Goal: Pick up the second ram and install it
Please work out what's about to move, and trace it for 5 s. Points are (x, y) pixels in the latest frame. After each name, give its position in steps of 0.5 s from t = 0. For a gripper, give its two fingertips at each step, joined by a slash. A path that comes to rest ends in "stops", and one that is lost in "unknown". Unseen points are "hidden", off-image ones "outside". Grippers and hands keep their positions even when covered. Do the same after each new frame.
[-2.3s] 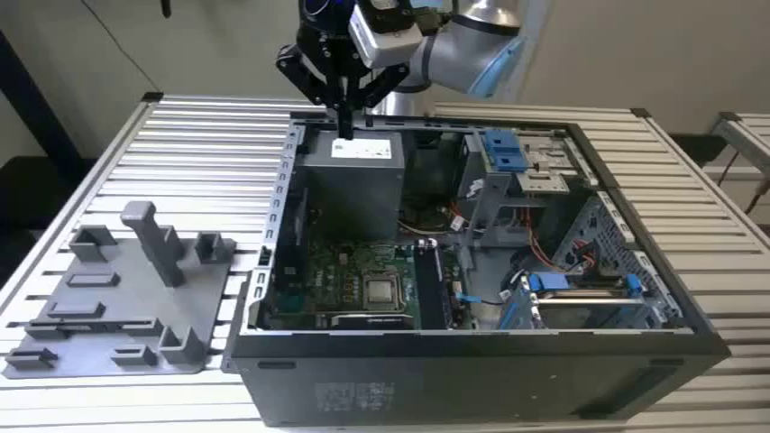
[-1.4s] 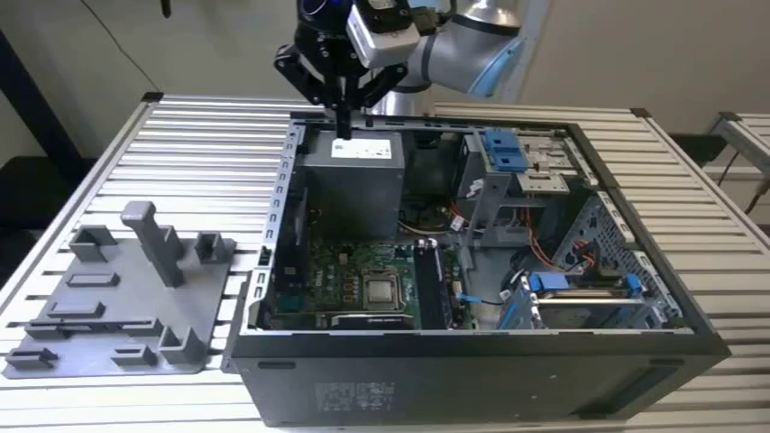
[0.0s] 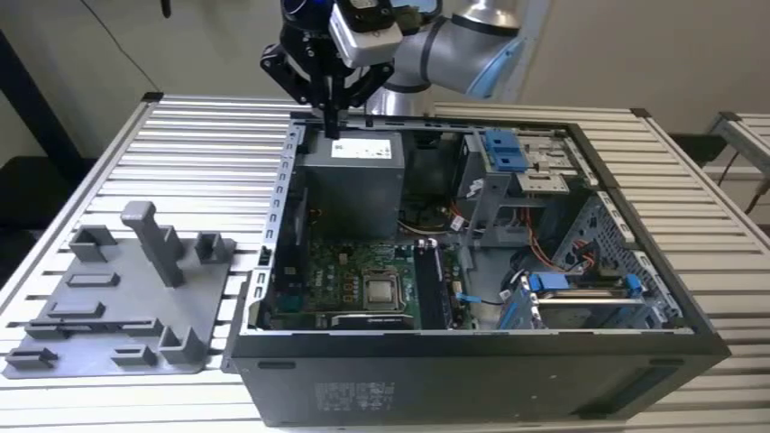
gripper: (332, 133)/(331, 133) (328, 133)/(327, 133) (323, 133)/(323, 133) (318, 133)/(318, 133) (313, 133)/(313, 133) (308, 133)/(307, 133) (303, 133)/(302, 133) (298, 133)/(298, 133) (294, 133)/(294, 133) (289, 133)/(288, 133) (282, 133)/(281, 133)

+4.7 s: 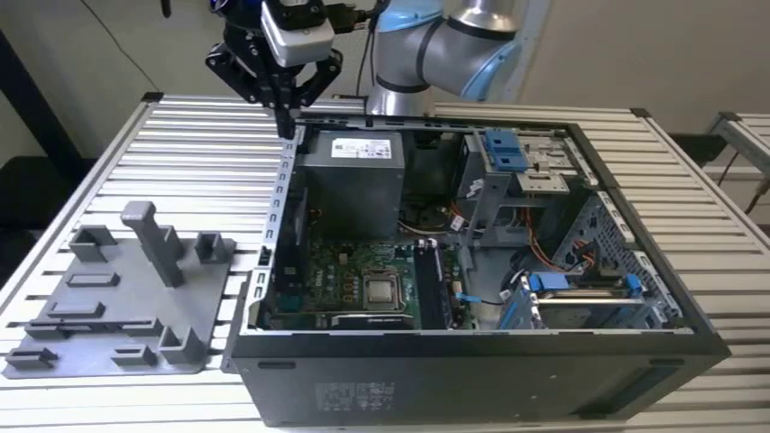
gripper: (286, 133)/(286, 133) (279, 133)/(278, 133) (271, 133)/(270, 133) (257, 133)/(257, 133) (244, 133)/(244, 133) (235, 133)/(234, 133) (225, 133)/(225, 133) (216, 134)/(215, 134) (206, 134)/(205, 134) (196, 134)/(196, 134) (186, 134)/(185, 134)

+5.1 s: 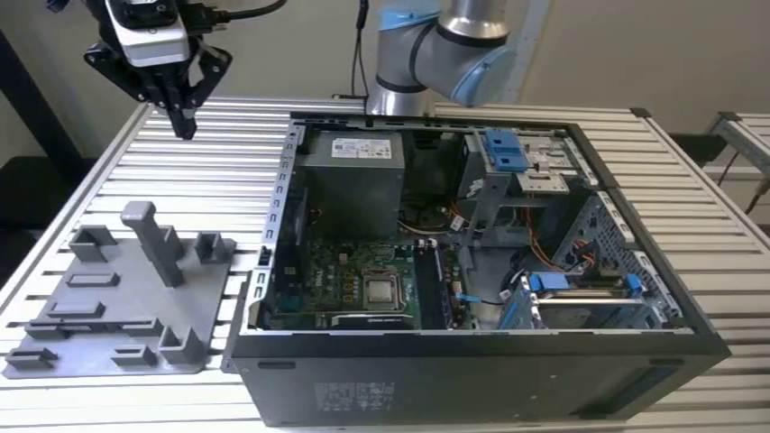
gripper: (184, 134)/(184, 134) (174, 134)/(174, 134) (162, 135)/(161, 135) (149, 135)/(148, 135) (137, 135)/(136, 135) (126, 136)/(125, 136) (115, 136)/(114, 136) (103, 136)/(102, 136) (85, 137)/(84, 137) (71, 137)/(70, 137) (69, 137)/(68, 137)

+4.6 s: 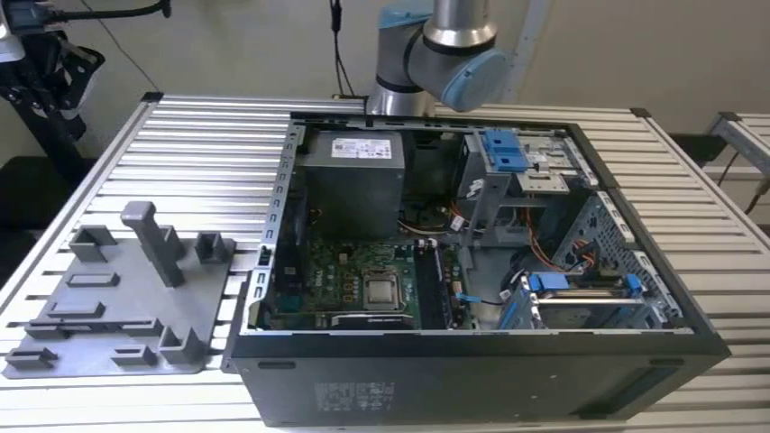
gripper: (69, 137)/(69, 137) (69, 137)/(68, 137) (65, 143)/(64, 143) (61, 149)/(60, 149) (59, 153)/(58, 153) (58, 156)/(57, 156) (58, 157)/(58, 157) (58, 159)/(57, 159) (56, 162)/(55, 162) stops

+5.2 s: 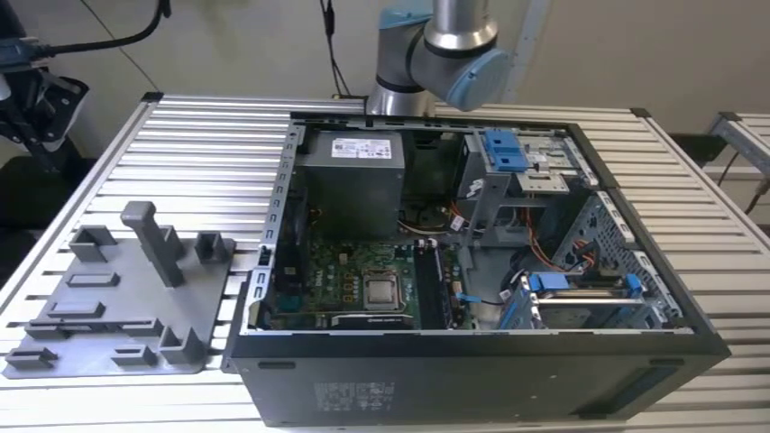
gripper: (52, 169)/(52, 169) (48, 177)/(48, 177) (45, 185)/(44, 185) (39, 195)/(39, 195) (34, 206)/(33, 206) (28, 216)/(27, 216) stops

